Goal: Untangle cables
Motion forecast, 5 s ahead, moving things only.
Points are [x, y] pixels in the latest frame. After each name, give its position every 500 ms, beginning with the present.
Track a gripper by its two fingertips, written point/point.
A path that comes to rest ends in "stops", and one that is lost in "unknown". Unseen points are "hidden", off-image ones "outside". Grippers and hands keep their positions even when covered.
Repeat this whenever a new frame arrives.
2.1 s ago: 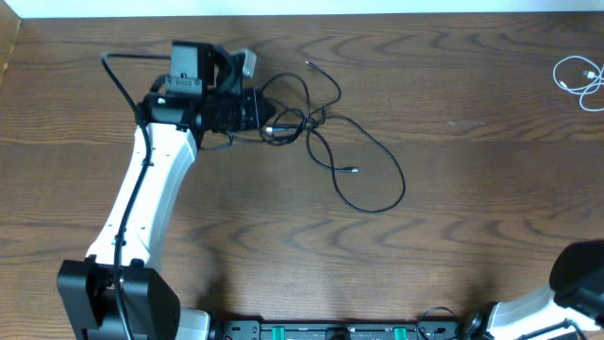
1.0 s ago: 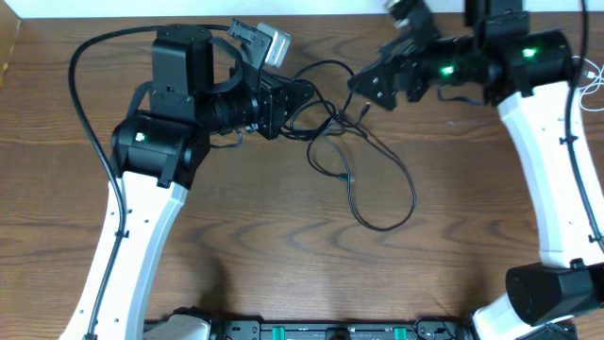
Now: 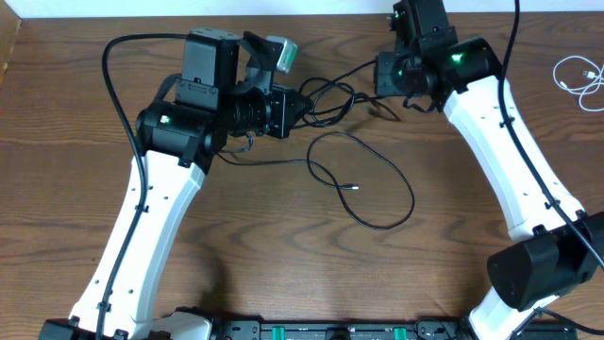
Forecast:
black coiled cable: [340, 99] [371, 95] [407, 109] [373, 110] [376, 115] [377, 125] [385, 132] [389, 135] [391, 137] [370, 101] [358, 91]
robot's left gripper: [307, 102]/[308, 103] [280, 111]/[281, 111] [260, 108]/[262, 108] [295, 107]/[300, 107] [300, 80]/[323, 86] [311, 82]/[339, 87] [327, 102]/[349, 106] [345, 110]/[363, 113] [354, 112]/[356, 112] [304, 81]/[305, 81] [291, 78]/[293, 78]
robot's right gripper: [387, 77]/[390, 77] [443, 75]/[443, 75] [420, 82]/[420, 82] [374, 81]/[374, 81] [375, 95]/[375, 95] [375, 102]/[375, 102] [372, 106]/[372, 106] [366, 110]/[366, 110] [366, 110]/[366, 110] [408, 92]/[408, 92] [446, 90]/[446, 90]

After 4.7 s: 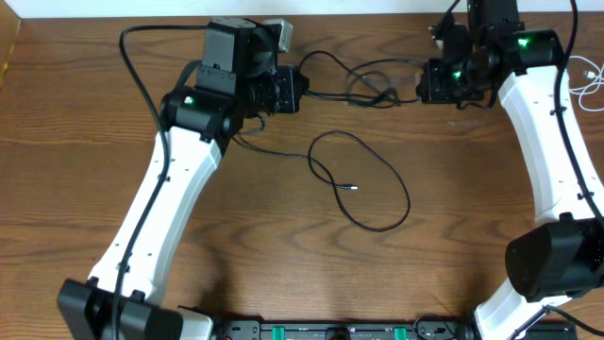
black coiled cable: [362, 85] [355, 94] [342, 109] [329, 118] [321, 116] [319, 120] [319, 124] [339, 128] [345, 130] [346, 131] [350, 125]
robot's left gripper: [303, 81]/[305, 82] [265, 70]/[267, 70] [255, 79]/[257, 79] [252, 63]/[254, 62] [247, 62]/[249, 62] [247, 69]/[249, 68] [246, 74]/[248, 74] [272, 91]/[273, 90] [296, 105]/[297, 105] [275, 105]/[298, 99] [261, 108]/[292, 101]
robot's right gripper: [423, 91]/[423, 91] [477, 91]/[477, 91] [429, 86]/[431, 86] [345, 116]/[363, 105] [322, 130]/[335, 122] [308, 131]/[319, 123] [305, 137]/[305, 137] [324, 120]/[324, 120] [326, 116]/[326, 116] [330, 117]/[330, 117] [355, 108]/[355, 108]

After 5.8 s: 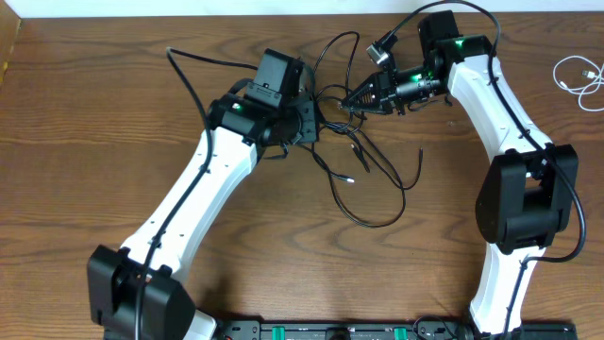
black coiled cable: [355, 115] [356, 115] [359, 115] [358, 116] [358, 118] [367, 129] [373, 136] stops
robot's left gripper: [299, 126]/[318, 124] [308, 118]/[328, 117] [316, 122]/[330, 120] [318, 118]/[330, 115] [324, 113]/[326, 112] [321, 87]/[323, 86] [312, 103]/[335, 98] [324, 129]/[339, 126] [330, 123]/[340, 121] stops
robot's right gripper: [345, 104]/[345, 104] [345, 104]/[345, 104] [344, 104]/[344, 104] [341, 105]/[341, 105] [349, 108]/[349, 108] [368, 115]/[368, 115] [362, 117]/[362, 117] [361, 117]/[361, 117] stops

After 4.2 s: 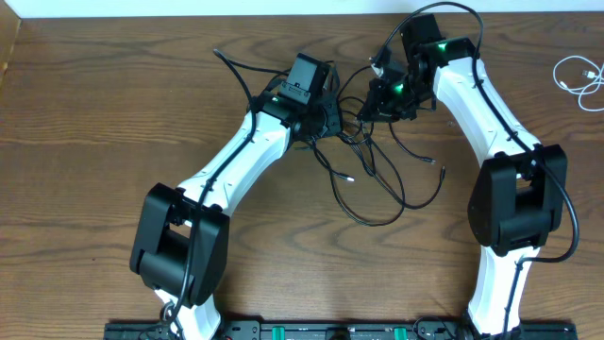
black coiled cable: [373, 136] [372, 136] [372, 136] [369, 134] [360, 126] [360, 139] [363, 149] [364, 151] [362, 150] stops
robot's left gripper: [331, 124]/[339, 122] [330, 123]/[339, 121] [330, 124]/[333, 123] [330, 118]/[331, 118] [313, 82]/[315, 82] [300, 91]/[301, 91] [303, 103]/[304, 102] [311, 118]/[327, 114] [332, 136]/[349, 135] [338, 139]/[350, 138] [342, 135]/[344, 135]
robot's right gripper: [359, 118]/[359, 118] [357, 118]/[357, 118] [356, 119]/[356, 119] [360, 119]/[360, 119] [358, 119]/[358, 119] [347, 119]/[362, 120] [346, 117]/[364, 118] [357, 115]/[373, 118] [375, 109]/[391, 114] [374, 110]/[391, 114] [374, 114]/[391, 118]

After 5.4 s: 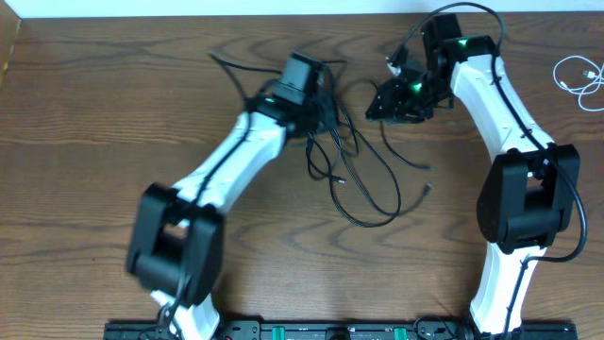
black cable with wide loop: [348, 170] [346, 170] [345, 170] [346, 170] [350, 167] [355, 163] [364, 158] [372, 156] [361, 164] stops
black coiled cable: [357, 140] [349, 129] [344, 123] [345, 122] [338, 116] [321, 105] [303, 91] [300, 108] [285, 191] stops
robot's left gripper: [330, 114]/[331, 114] [321, 101]/[322, 101] [314, 101]/[316, 100] [315, 100]/[316, 99] [303, 80]/[305, 79] [290, 56]/[291, 55] [207, 6]/[208, 5] outside outside [182, 40]/[184, 39] [311, 114]/[321, 116]
robot's right gripper: [366, 116]/[382, 119] [344, 110]/[358, 113] [344, 100]/[356, 104] [325, 116]/[341, 119] [337, 118]/[348, 120] [348, 129]/[357, 130] [365, 133]/[374, 135] [388, 136]/[396, 139] [385, 142]/[403, 146] [391, 113]/[415, 117] [403, 106]/[429, 112]

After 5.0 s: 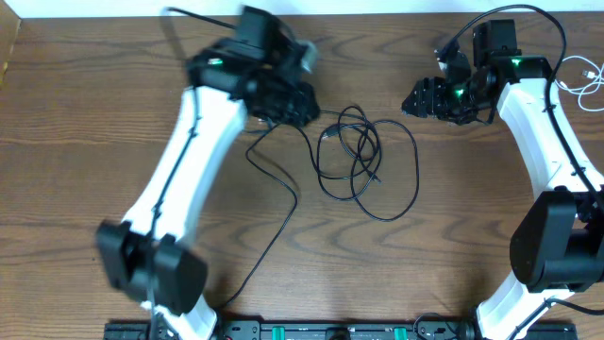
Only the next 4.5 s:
black cable with wide loop: [359, 164] [359, 164] [359, 164] [359, 164] [359, 164] [358, 165] [358, 165] [354, 166] [355, 153] [333, 142]
robot's left gripper: [311, 114]/[321, 116] [334, 149]/[345, 154] [341, 162]/[357, 172] [345, 176]/[349, 178] [344, 145]/[358, 154] [335, 170]/[351, 182] [344, 179]/[357, 193] [342, 185]/[346, 189] [352, 98]/[354, 99] [256, 49]/[258, 51]
robot's right gripper: [403, 106]/[429, 112] [406, 108]/[435, 113] [407, 108]/[435, 114] [407, 109]/[435, 114] [407, 109]/[435, 114] [407, 109]/[436, 115] [406, 109]/[436, 115] [406, 109]/[436, 115] [397, 111]/[426, 115] [380, 110]/[409, 112]

